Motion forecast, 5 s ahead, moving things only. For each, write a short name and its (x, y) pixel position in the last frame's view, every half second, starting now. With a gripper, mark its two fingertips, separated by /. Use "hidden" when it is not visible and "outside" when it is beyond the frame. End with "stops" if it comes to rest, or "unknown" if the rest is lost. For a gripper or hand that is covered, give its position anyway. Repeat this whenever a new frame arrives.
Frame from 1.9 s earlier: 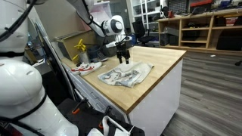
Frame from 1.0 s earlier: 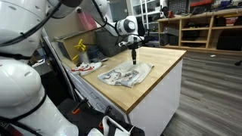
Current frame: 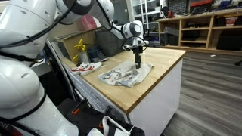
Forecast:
gripper: (138, 69)/(139, 68) (138, 71)/(139, 70) (138, 69)/(138, 69) (139, 65)/(139, 65) (141, 62)/(141, 62) (144, 61)/(144, 61) (146, 60)/(146, 60) (151, 62)/(151, 62) (151, 61)/(151, 61) (149, 57)/(152, 56) (141, 56)/(141, 54)

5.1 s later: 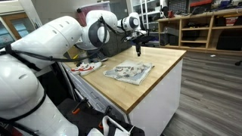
gripper: (139, 56)/(140, 54) (129, 58)/(127, 56) (121, 60)/(118, 60) (120, 63)/(117, 64) (121, 67)/(118, 68) (120, 68)/(120, 68) (120, 65)/(120, 65) (121, 61)/(120, 61) (125, 57)/(125, 57) (126, 56)/(125, 55) (127, 56)/(124, 55)

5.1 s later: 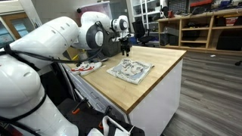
gripper: (127, 56)/(123, 55) (124, 57)/(121, 57) (120, 60)/(120, 60) (120, 62)/(120, 62) (121, 64)/(121, 64) (118, 66)/(118, 66) (114, 69)/(114, 69) (107, 75)/(107, 75) (102, 75)/(102, 75) (105, 71)/(105, 71) (109, 70)/(109, 70)

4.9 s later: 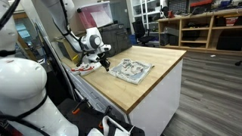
patterned white and blue towel: (131, 71) (131, 71) (130, 71) (126, 73) stops
gripper: (108, 71)/(108, 71) (111, 70)/(111, 70) (109, 73)/(109, 73) (100, 78)/(100, 78) (104, 75)/(102, 74) (121, 66)/(116, 64) (129, 68)/(127, 66) (134, 65)/(134, 65) (138, 64)/(138, 64) (143, 65)/(142, 65) (145, 66)/(145, 66)

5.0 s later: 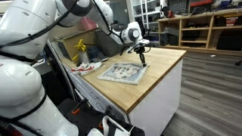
gripper: (145, 66)/(145, 66) (148, 65)/(148, 65) (149, 63)/(149, 62) (147, 60)/(145, 59) (152, 61)/(145, 61) (152, 66)/(145, 64) (151, 67)/(143, 65) (152, 64)/(143, 63) (152, 66)/(142, 65) (153, 64)/(143, 63) (153, 66)/(142, 66)

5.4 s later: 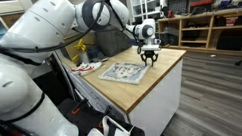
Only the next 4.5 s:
patterned white and blue towel: (126, 73) (126, 73) (126, 72) (127, 70) (127, 69) (126, 69) (126, 70) (124, 70) (123, 70) (120, 71)
gripper: (152, 66)/(146, 66) (149, 66)/(148, 66) (148, 63)/(147, 63) (144, 54)/(144, 54) (139, 52)/(139, 52) (134, 51)/(133, 52) (130, 52)/(129, 52) (125, 53)/(124, 53) (119, 55)/(118, 55) (115, 57)/(115, 57)

